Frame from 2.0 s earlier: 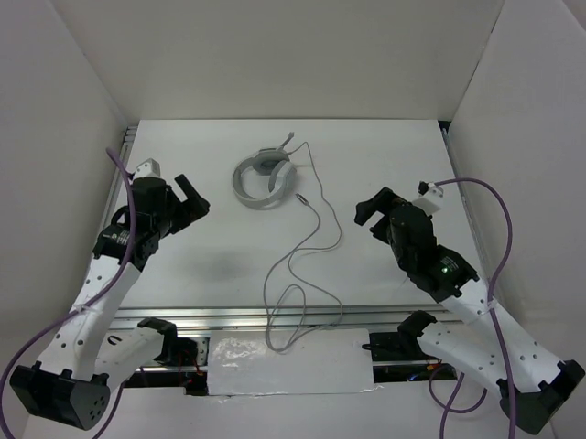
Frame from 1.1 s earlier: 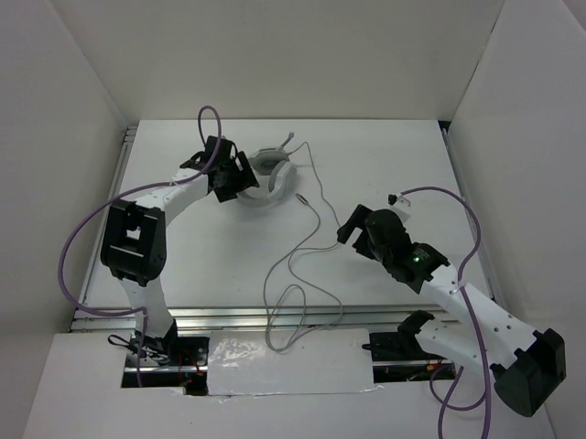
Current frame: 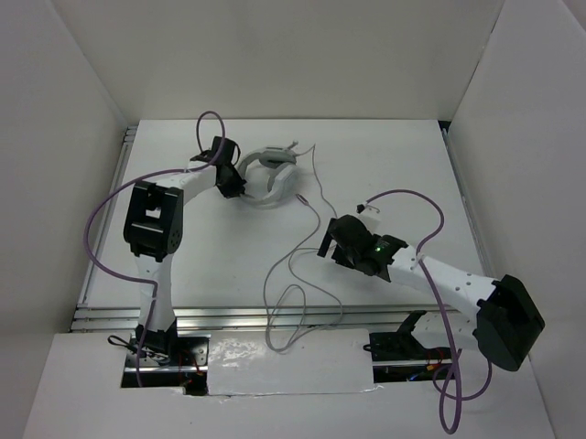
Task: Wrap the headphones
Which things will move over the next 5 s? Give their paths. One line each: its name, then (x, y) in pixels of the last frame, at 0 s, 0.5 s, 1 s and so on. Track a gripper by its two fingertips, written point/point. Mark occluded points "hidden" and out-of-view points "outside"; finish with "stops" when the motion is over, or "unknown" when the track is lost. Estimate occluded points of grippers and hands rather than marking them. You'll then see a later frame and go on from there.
grey headphones: (268, 174) (263, 140) (248, 74) (238, 78) (230, 77) (221, 74) (210, 72) (209, 89) (252, 158) (279, 197) (295, 217)
grey headphone cable: (302, 261) (301, 253) (299, 235) (298, 235) (296, 233) (294, 232) (292, 232) (292, 238) (299, 261) (320, 251) (321, 245)
robot's left gripper: (242, 194)/(242, 194) (233, 146)/(233, 146) (213, 101)/(213, 101) (199, 100)/(199, 100) (191, 101)/(191, 101) (182, 99)/(182, 99) (170, 98)/(170, 98) (168, 115)/(168, 115) (209, 163)/(209, 163) (239, 180)/(239, 180) (267, 188)/(267, 188)
robot's right gripper: (323, 249)/(352, 259) (331, 234)/(360, 242) (312, 220)/(341, 220) (302, 256)/(328, 250) (281, 245)/(305, 237) (269, 245)/(293, 238) (262, 245)/(270, 241) (278, 253)/(278, 253) (293, 250)/(293, 250) (356, 185)/(356, 185) (343, 152)/(343, 152)

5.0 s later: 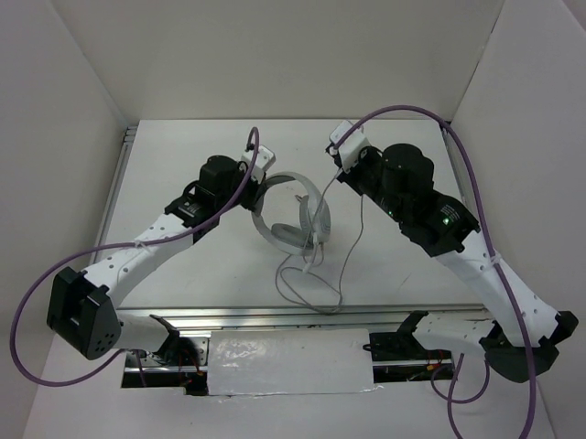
grey headphones: (294, 217) (304, 228) (311, 228) (322, 179) (318, 123) (308, 90) (266, 73) (266, 122) (275, 188) (293, 217) (309, 217)
grey headphone cable: (320, 247) (326, 216) (324, 219) (317, 219) (310, 197) (305, 184) (284, 176) (294, 211) (311, 236) (319, 231) (315, 218)
robot's left gripper: (265, 187)/(265, 187) (280, 195)/(280, 195) (293, 191)/(293, 191) (293, 133)/(293, 133) (277, 98)/(277, 98) (256, 73)/(256, 73) (217, 68)/(217, 68) (214, 122)/(214, 122) (237, 178)/(237, 178) (262, 187)/(262, 187) (284, 180)/(284, 180)
robot's right gripper: (345, 155)/(345, 155) (343, 109)/(343, 109) (332, 149)/(332, 149) (291, 171)/(294, 168) (265, 194)/(270, 187) (255, 238)/(257, 232) (274, 277)/(274, 277) (300, 234)/(300, 234) (338, 184)/(338, 184) (354, 150)/(354, 150) (325, 155)/(328, 153)

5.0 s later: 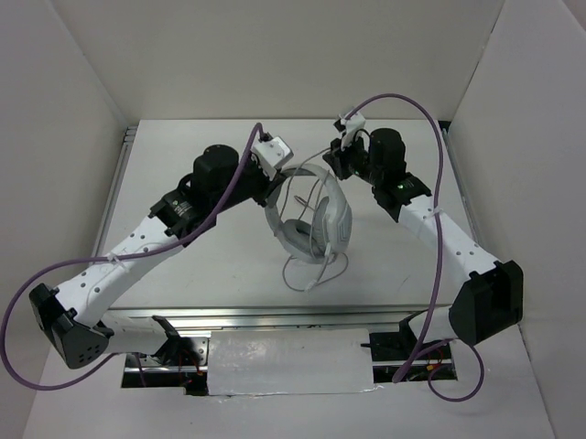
grey headphones: (310, 217) (310, 205) (310, 207) (311, 199) (313, 181) (318, 160) (319, 132) (301, 104) (277, 88) (269, 98) (273, 121)
grey headphone cable: (315, 217) (318, 211) (327, 208) (329, 205) (321, 205) (316, 198) (315, 181) (303, 167) (281, 157) (281, 175) (292, 178)
robot's left gripper: (285, 176)/(285, 176) (280, 173)/(280, 173) (279, 176)/(279, 176) (276, 174)/(276, 174) (269, 150)/(269, 150) (280, 132)/(280, 132) (269, 101)/(269, 101) (251, 83)/(251, 83) (227, 89)/(227, 89) (219, 105)/(219, 105) (224, 123)/(224, 123)
robot's right gripper: (323, 155)/(325, 154) (325, 140)/(325, 140) (371, 114)/(371, 114) (383, 123)/(383, 123) (322, 146)/(323, 146) (290, 159)/(296, 149) (273, 201)/(280, 192) (265, 262)/(270, 254) (269, 272)/(269, 272) (284, 256)/(284, 256) (316, 194)/(316, 194)

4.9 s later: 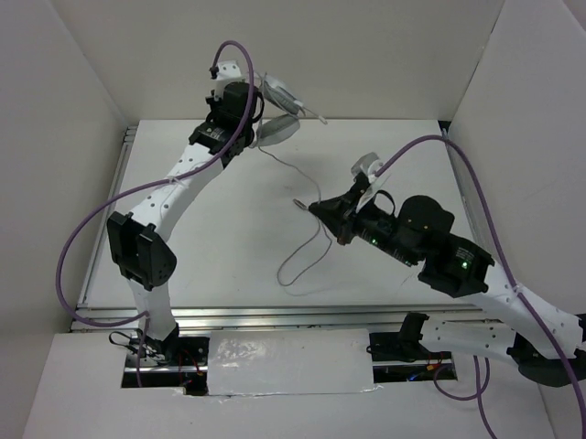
grey headphones: (272, 112) (284, 188) (290, 210) (301, 191) (308, 150) (293, 95) (272, 94) (259, 124) (274, 174) (290, 214) (296, 208)
grey headphone cable: (287, 176) (321, 198) (324, 204) (319, 193) (305, 163) (287, 129) (266, 128) (259, 156) (284, 182) (305, 198) (306, 194)
robot's left gripper: (222, 115)/(222, 115) (248, 183)/(248, 183) (256, 186)/(256, 186) (269, 164)/(269, 164) (272, 125)/(272, 125) (249, 78)/(249, 78) (221, 64)/(221, 64) (210, 121)/(210, 121) (238, 177)/(238, 177) (258, 188)/(258, 188) (262, 180)/(262, 180)
robot's right gripper: (310, 204)/(310, 204) (354, 162)/(354, 162) (369, 136)/(369, 136) (325, 162)/(328, 160) (279, 187)/(288, 178) (262, 209)/(269, 200) (256, 275)/(256, 275) (287, 239)/(287, 239) (351, 181)/(351, 181) (375, 132)/(375, 132) (342, 152)/(343, 152)

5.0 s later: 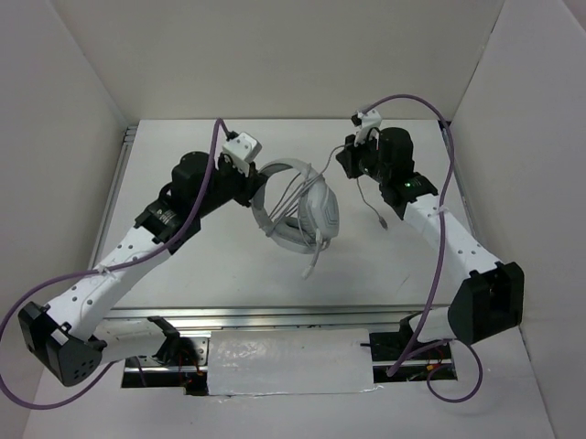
grey headphones: (297, 208) (309, 158) (307, 136) (301, 118) (286, 92) (275, 97) (284, 154) (297, 199) (312, 223) (308, 234) (304, 231)
grey headphone cable: (306, 194) (300, 154) (296, 135) (290, 117) (275, 102) (265, 109) (277, 158) (294, 198) (306, 219) (302, 228) (298, 226)
robot's left gripper: (265, 175)/(265, 175) (271, 126)/(271, 126) (266, 105)/(266, 105) (253, 92)/(253, 92) (232, 87)/(232, 87) (222, 99)/(222, 99) (236, 157)/(236, 157) (264, 189)/(264, 189) (279, 209)/(279, 209) (275, 219)/(275, 219) (271, 217)/(271, 217)
robot's right gripper: (336, 155)/(337, 155) (288, 170)/(293, 166) (257, 179)/(262, 174) (254, 210)/(255, 209) (250, 234)/(250, 234) (255, 256)/(255, 256) (313, 206)/(313, 206) (331, 177)/(331, 177) (336, 181)/(337, 181) (336, 196)/(343, 192) (330, 202)/(351, 194)

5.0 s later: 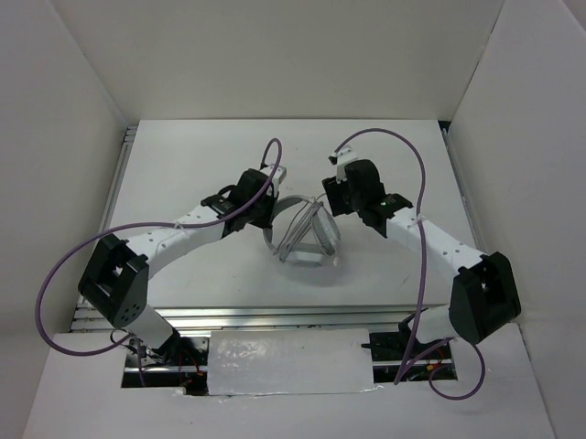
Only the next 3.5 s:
grey headphones: (304, 231) (292, 220) (273, 197) (262, 185) (260, 183) stops
grey headphone cable: (299, 226) (287, 216) (269, 194) (257, 182) (253, 180) stops
robot's left gripper: (271, 218)/(271, 218) (262, 213)/(262, 213) (237, 196)/(237, 196) (228, 187)/(228, 187) (226, 189)/(226, 189) (221, 188)/(230, 186) (206, 174)/(232, 168) (169, 191)/(199, 179)
robot's right gripper: (331, 202)/(349, 194) (337, 200)/(366, 190) (350, 187)/(379, 182) (352, 194)/(381, 192) (354, 197)/(383, 195) (357, 198)/(386, 197) (359, 196)/(388, 196) (369, 190)/(399, 198)

